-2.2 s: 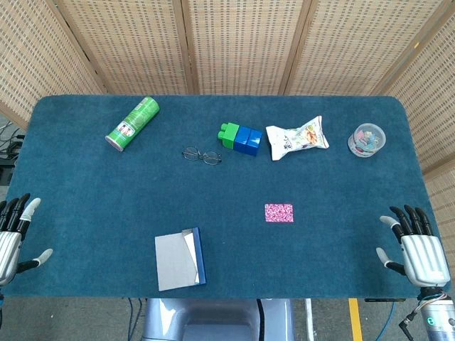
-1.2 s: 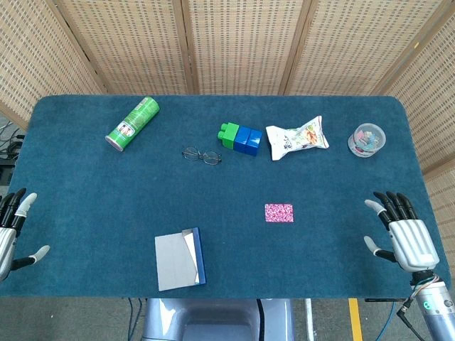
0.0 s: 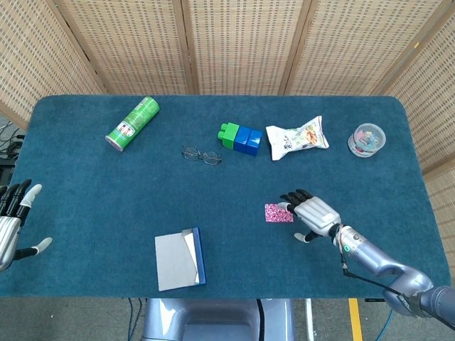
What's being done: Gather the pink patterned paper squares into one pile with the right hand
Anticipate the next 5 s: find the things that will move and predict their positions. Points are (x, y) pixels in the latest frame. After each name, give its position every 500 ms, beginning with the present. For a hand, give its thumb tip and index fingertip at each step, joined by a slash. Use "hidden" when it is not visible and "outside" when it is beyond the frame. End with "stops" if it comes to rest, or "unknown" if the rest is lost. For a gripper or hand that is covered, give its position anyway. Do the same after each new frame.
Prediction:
pink patterned paper square: (279, 213) (279, 213) (284, 212) (300, 210) (315, 209) hidden (318, 209) stops
pink patterned paper square: (279, 213) (279, 213) (281, 213) (282, 212) (282, 212) (282, 212) (282, 213) (279, 220) (277, 227) (276, 228) (276, 233)
left robot hand: (51, 239)/(41, 185) (52, 240)/(43, 187) (52, 241)/(42, 188) (52, 240)/(43, 188) (53, 241)/(43, 188) (52, 241)/(41, 189) (48, 243)/(36, 190) stops
right robot hand: (295, 234)/(278, 205) (298, 240)/(279, 214) (306, 242)/(286, 215) (321, 240)/(303, 213) (331, 239)/(315, 211) (320, 236)/(303, 209) (308, 239)/(291, 213) (305, 249)/(286, 223) (304, 257)/(284, 231) (304, 254)/(285, 229) (305, 261)/(285, 236)

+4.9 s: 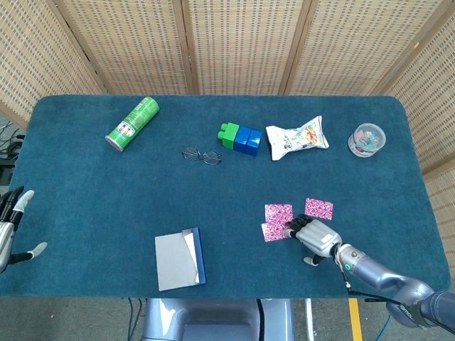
right robot hand: (305, 259)/(285, 234) (306, 261)/(285, 236) (300, 246)/(285, 223) (289, 228)/(279, 206) (285, 225)/(275, 202) (284, 222)/(275, 200) (284, 222)/(276, 200) (287, 220)/(278, 199) stops

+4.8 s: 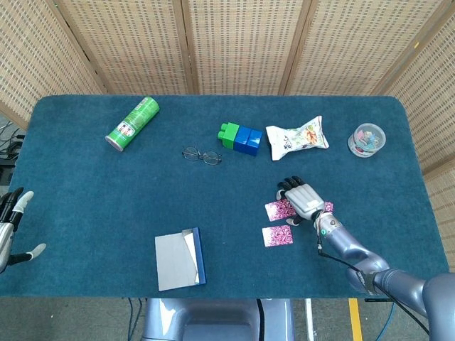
pink patterned paper square: (280, 210) (280, 210) (280, 210) (280, 210) (282, 208) (296, 205) (318, 205) stops
right robot hand: (287, 220)/(279, 198) (287, 219)/(279, 198) (287, 218)/(279, 198) (287, 217)/(280, 198) (288, 215)/(282, 197) (302, 213)/(297, 194) (325, 213)/(320, 195) (326, 216)/(321, 196) (318, 221)/(310, 195) (301, 235)/(294, 212) (291, 241)/(283, 218)

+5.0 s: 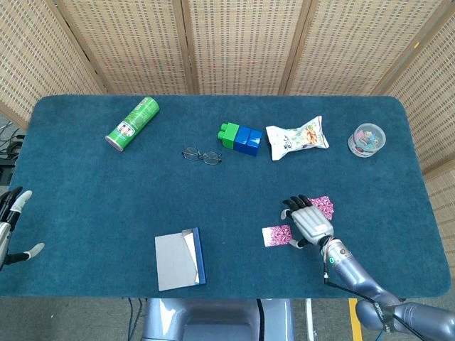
pink patterned paper square: (277, 236) (277, 236) (277, 236) (277, 236) (279, 235) (283, 227) (299, 210) (312, 208) (316, 207) stops
left robot hand: (43, 244)/(31, 191) (40, 244)/(27, 191) (39, 244)/(25, 191) (38, 244)/(25, 191) (39, 244)/(25, 191) (39, 244)/(25, 191) (38, 244)/(24, 192) (38, 245)/(22, 193) (37, 247)/(21, 194) (39, 251)/(23, 198) (45, 257)/(30, 205)
right robot hand: (291, 241)/(283, 218) (286, 246)/(279, 224) (286, 246)/(279, 225) (287, 245)/(279, 224) (287, 243)/(281, 224) (291, 236)/(286, 217) (305, 220)/(301, 200) (320, 217)/(316, 198) (328, 213)/(321, 183) (338, 203)/(336, 171) (368, 212)/(374, 180)

